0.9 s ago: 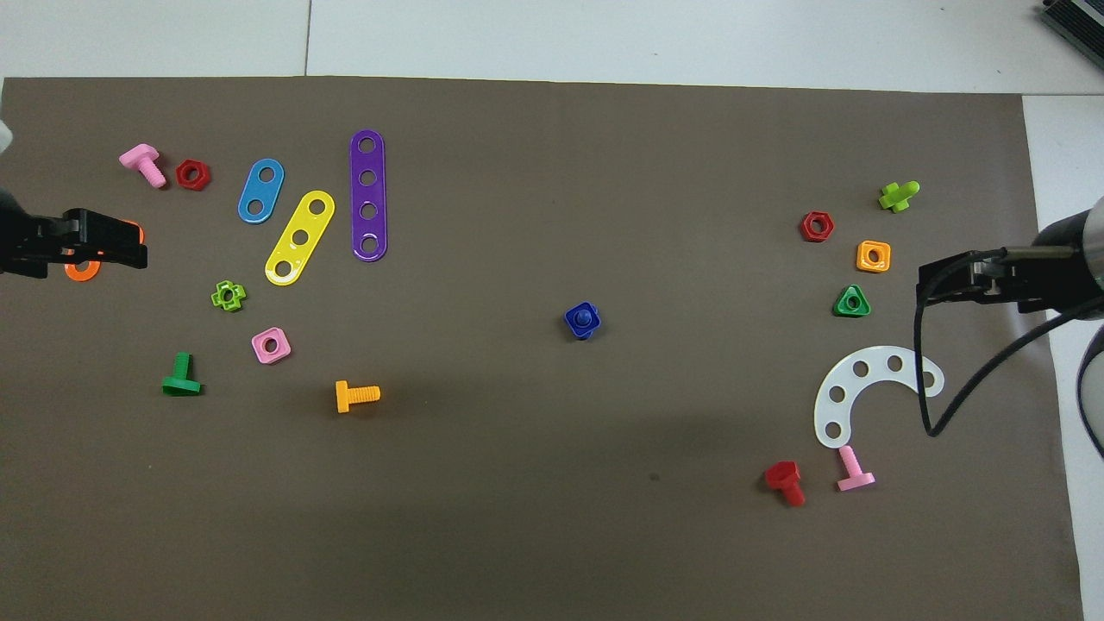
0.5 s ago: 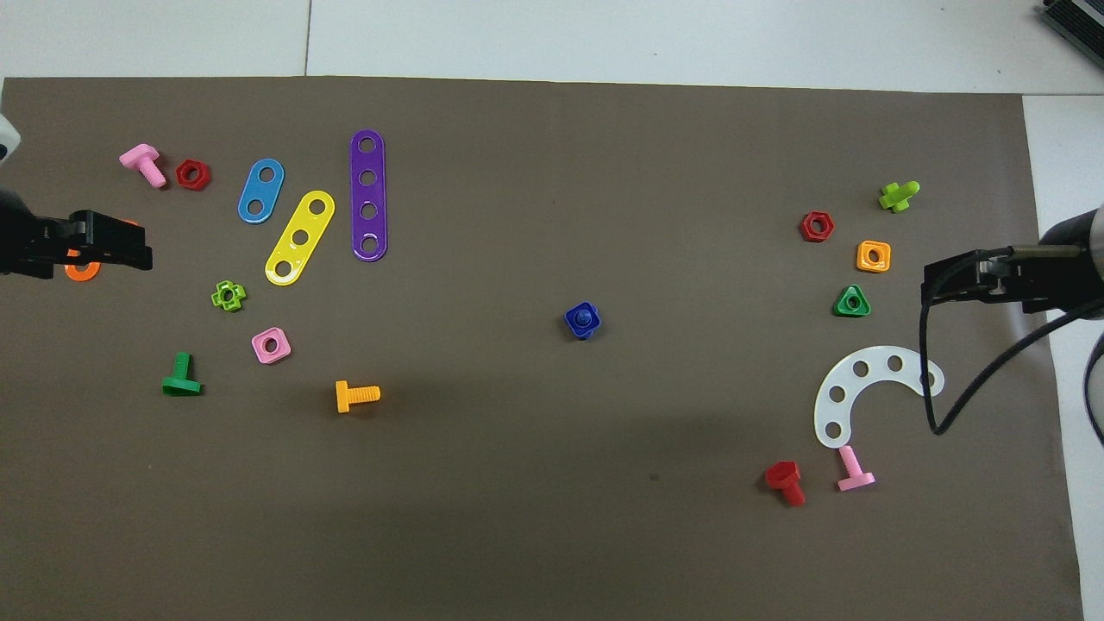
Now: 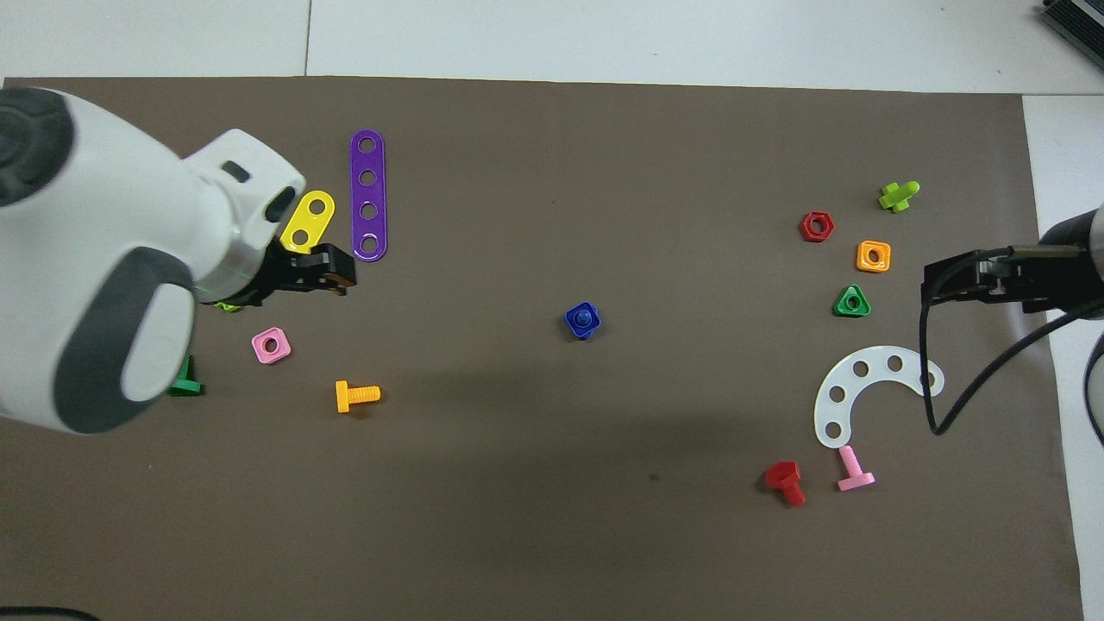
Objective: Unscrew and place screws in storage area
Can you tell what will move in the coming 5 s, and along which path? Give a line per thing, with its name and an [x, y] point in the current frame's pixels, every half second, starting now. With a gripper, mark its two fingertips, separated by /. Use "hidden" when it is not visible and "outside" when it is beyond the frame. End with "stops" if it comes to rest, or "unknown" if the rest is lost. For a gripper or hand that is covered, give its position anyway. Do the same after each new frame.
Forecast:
blue square nut: [583, 317] [583, 317] [583, 317] hidden hidden hidden [536, 286] [468, 270] [381, 260] [345, 295] [346, 316]
robot's left gripper: [342, 282]/[264, 294] [479, 284]/[414, 306] [564, 272]/[513, 305] [600, 273]/[553, 310] [596, 301]/[562, 326] [585, 310]/[562, 328] [572, 296]/[549, 316] [485, 238]/[456, 258] [389, 249]/[356, 256] [361, 284]/[330, 284] [359, 306]/[311, 303]
robot's right gripper: [1026, 300]/[930, 294] [1026, 300]/[930, 294] [1026, 300]/[930, 294] [1026, 300]/[930, 294] [1026, 300]/[930, 294] [1026, 300]/[930, 294] [1026, 300]/[929, 294] [941, 288]/[853, 290] [753, 299]/[677, 302] [635, 315]/[571, 318] [605, 315]/[556, 319]

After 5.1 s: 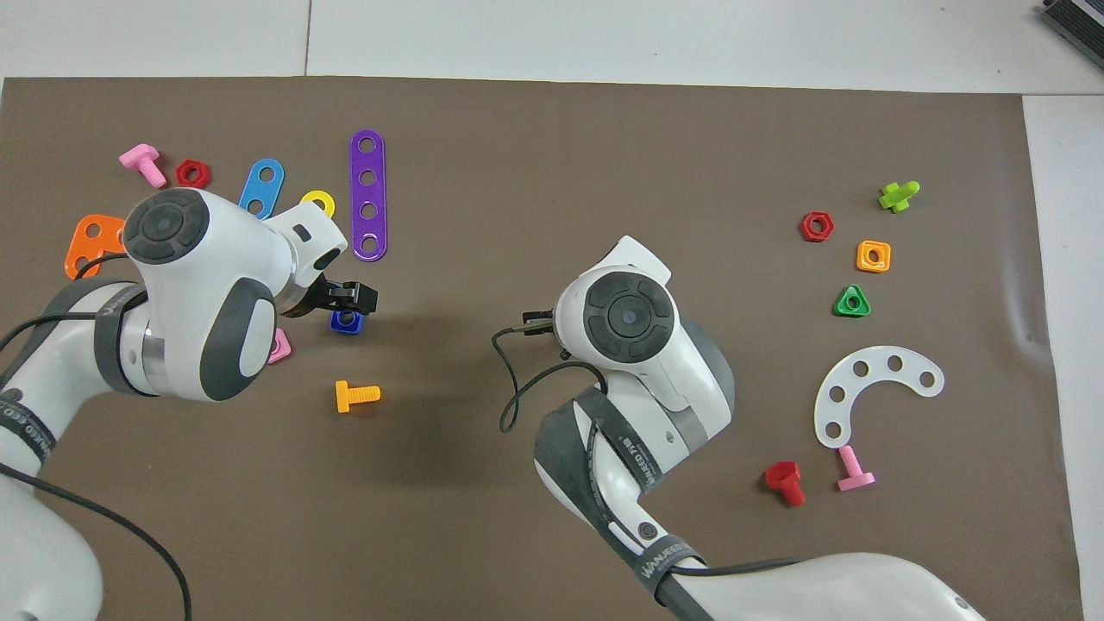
blue triangular-head screw: hidden hidden hidden [688, 331] [783, 324] [787, 319] stops
robot's left gripper: [362, 303]/[302, 300] [279, 284]/[204, 284] [159, 327]/[69, 334] [134, 336]/[37, 342] [112, 328]/[9, 334] [109, 330]/[6, 337] [82, 318]/outside [81, 316]/outside [86, 316]/outside [89, 317]/outside [95, 319]/outside
robot's right gripper: [598, 315]/[552, 320] [585, 321]/[549, 327] [589, 325]/[578, 327] [695, 315]/[682, 317] [796, 309]/[784, 311] [799, 305]/[786, 307] [818, 300]/[789, 304] [873, 261]/[808, 265] [959, 261]/[876, 255] [1014, 256]/[920, 249] [1011, 264]/[917, 257]

